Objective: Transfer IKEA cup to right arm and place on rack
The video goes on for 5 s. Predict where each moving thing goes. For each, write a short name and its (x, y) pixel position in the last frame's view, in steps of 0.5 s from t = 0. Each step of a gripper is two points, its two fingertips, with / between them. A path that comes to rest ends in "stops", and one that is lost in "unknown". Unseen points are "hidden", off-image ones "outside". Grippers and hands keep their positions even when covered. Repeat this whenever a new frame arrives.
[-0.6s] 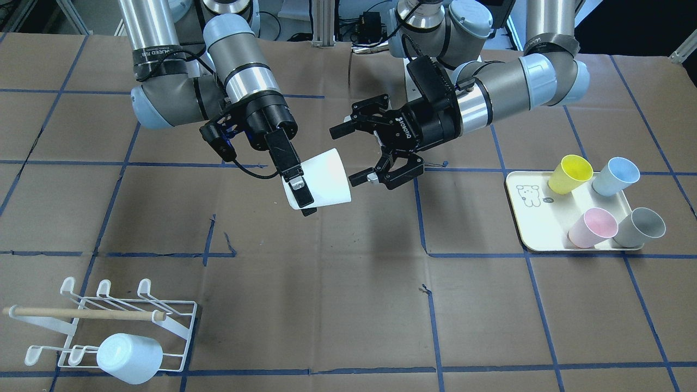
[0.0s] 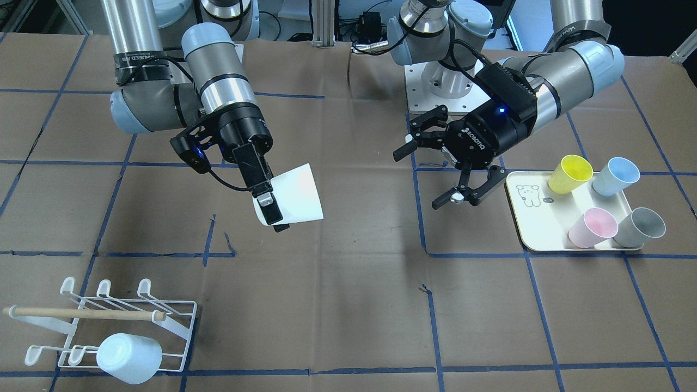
white cup: (290, 196) (219, 219) (149, 242) (85, 272) (36, 315) (23, 336) (18, 352) (19, 360) (26, 356) (35, 355) (44, 354)
robot's left gripper: (431, 205)/(395, 161) (511, 250)/(458, 215) (533, 252)/(481, 235) (511, 206)/(458, 201) (519, 168)/(465, 167) (510, 172)/(459, 172) (504, 171)/(453, 174) (501, 171)/(451, 173) (501, 169)/(450, 170) (501, 168)/(449, 168) (494, 168)/(443, 166)
robot's right gripper: (275, 224)/(282, 231) (222, 240)/(223, 251) (157, 260)/(137, 273) (77, 288)/(45, 293) (15, 339)/outside outside outside outside (16, 385)/outside (22, 378)/outside outside

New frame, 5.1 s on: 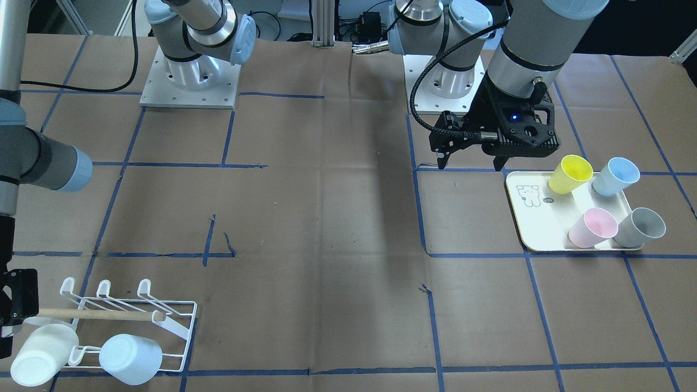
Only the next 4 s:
robot's right gripper: outside (27, 304)/outside (128, 211)/(66, 213) (183, 148)/(133, 150) (205, 124)/(155, 126) (206, 122)/(154, 121) stops

